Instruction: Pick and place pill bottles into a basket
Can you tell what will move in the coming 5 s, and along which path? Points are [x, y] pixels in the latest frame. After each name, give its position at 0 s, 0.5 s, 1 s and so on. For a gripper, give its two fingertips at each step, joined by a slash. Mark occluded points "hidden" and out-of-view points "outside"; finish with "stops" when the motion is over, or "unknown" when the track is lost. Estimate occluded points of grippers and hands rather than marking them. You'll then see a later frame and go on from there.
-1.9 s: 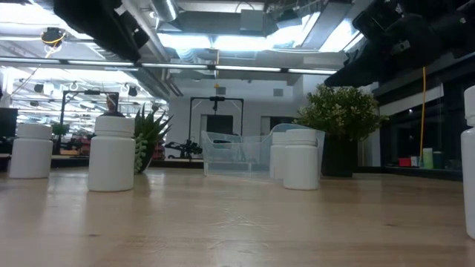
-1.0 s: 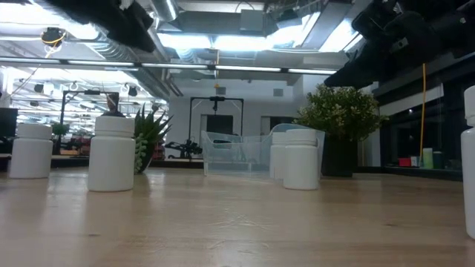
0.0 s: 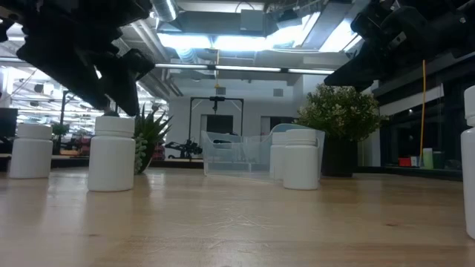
white pill bottle: [111, 154] [111, 154] [122, 145] [136, 134] [150, 123] [184, 111] [217, 99] [243, 102] [259, 127] [261, 137] [260, 141]
robot's left gripper: [133, 115]/[103, 109] [128, 135]/[94, 134] [131, 131]/[102, 132] [130, 125]/[105, 126] [162, 103]/[142, 103] [203, 78]/[189, 78] [229, 75]/[220, 77] [248, 83]/[239, 84] [263, 114]/[254, 116] [266, 119]/[257, 121] [263, 135]/[254, 136]

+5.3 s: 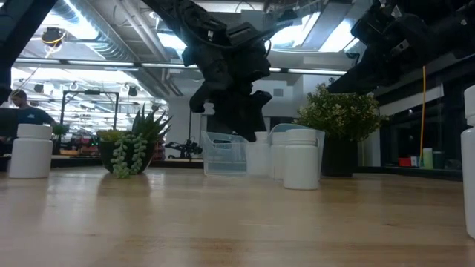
robot's left gripper: [264, 138]/[254, 140] [266, 141]/[254, 144] [265, 143]/[252, 146] [266, 142]/[253, 145] [265, 142]/[253, 145] [264, 144]/[249, 147] [266, 141]/[250, 145] [264, 117]/[248, 120] [241, 71]/[231, 68] [188, 48]/[188, 48] [162, 57]/[162, 57]
robot's right gripper: [329, 93]/[329, 94] [330, 94]/[329, 94] [330, 95]/[330, 95] [330, 95]/[330, 95] [330, 95]/[330, 95] [330, 95]/[330, 95] [330, 95]/[330, 95] [334, 104]/[334, 104] [329, 93]/[329, 93] [329, 77]/[329, 78] [339, 80]/[339, 81]

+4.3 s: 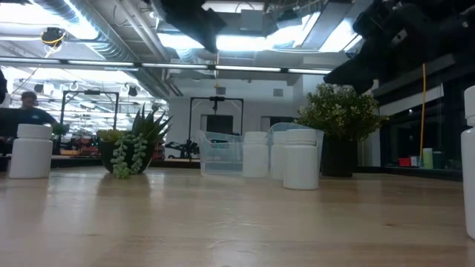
robot's left gripper: [213, 50]/[210, 48] [169, 65]/[169, 64] [156, 71]/[156, 71] stops
robot's right gripper: [325, 83]/[325, 83] [342, 74]/[341, 74] [336, 83]/[336, 83] [327, 95]/[327, 96] [317, 104]/[315, 108] [318, 101]/[315, 109] [318, 124]/[320, 133] [310, 129]/[314, 135] [299, 143]/[303, 147] [288, 149]/[294, 152] [285, 147]/[291, 150]

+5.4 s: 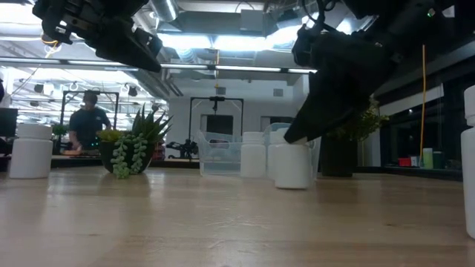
white pill bottle: [292, 159] [301, 130] [297, 75] [290, 67] [283, 67] [277, 85] [274, 109] [273, 127] [274, 138] [275, 148] [275, 152]
robot's left gripper: [158, 69]/[157, 69] [158, 69]/[157, 69] [158, 69]/[158, 68] [158, 69]/[158, 68] [162, 71]/[161, 71] [165, 73]/[165, 73] stops
robot's right gripper: [287, 147]/[291, 150] [301, 113]/[299, 119] [300, 59]/[292, 67] [294, 57]/[286, 65] [287, 58]/[284, 63] [275, 76]/[276, 80] [271, 100]/[272, 103] [273, 119]/[274, 121] [273, 126]/[275, 128] [274, 140]/[276, 141] [274, 141]/[276, 142]

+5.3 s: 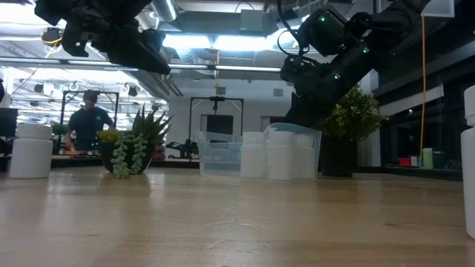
robot's left gripper: [168, 72]/[168, 72] [168, 72]/[168, 72] [168, 72]/[168, 72] [168, 72]/[168, 72] [168, 71]/[168, 71] [168, 72]/[167, 72] [151, 57]/[151, 57] [144, 54]/[144, 54] [158, 51]/[158, 51] [156, 67]/[156, 67] [157, 67]/[156, 67]
robot's right gripper: [274, 141]/[276, 142] [275, 141]/[277, 142] [276, 142]/[278, 143] [274, 128]/[276, 130] [287, 105]/[288, 109] [309, 84]/[309, 84] [360, 84]/[359, 85] [389, 40]/[389, 40] outside outside outside

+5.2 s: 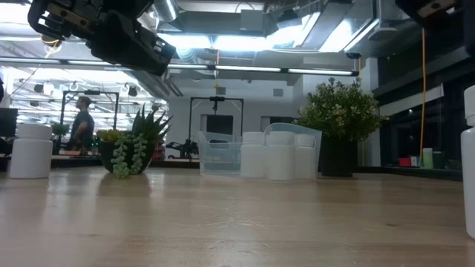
white pill bottle: [474, 162] [474, 162] [474, 162] [465, 162] [465, 162] [463, 162] [452, 162] [390, 121] [328, 80] [288, 69] [261, 79]
robot's left gripper: [157, 67]/[157, 67] [157, 67]/[157, 67] [157, 67]/[157, 67] [156, 68]/[156, 68] [156, 68]/[156, 68] [156, 68]/[156, 68] [156, 68]/[156, 68] [157, 68]/[156, 68] [161, 64]/[161, 63] [183, 77]/[182, 76] [183, 77]/[183, 77]
robot's right gripper: outside outside outside/[474, 95] outside/[436, 131] outside/[437, 136] outside/[446, 131] outside/[421, 132] [384, 4]/[355, 22] [330, 35]/[313, 45] [286, 61]/[278, 66] [261, 76]/[257, 79]

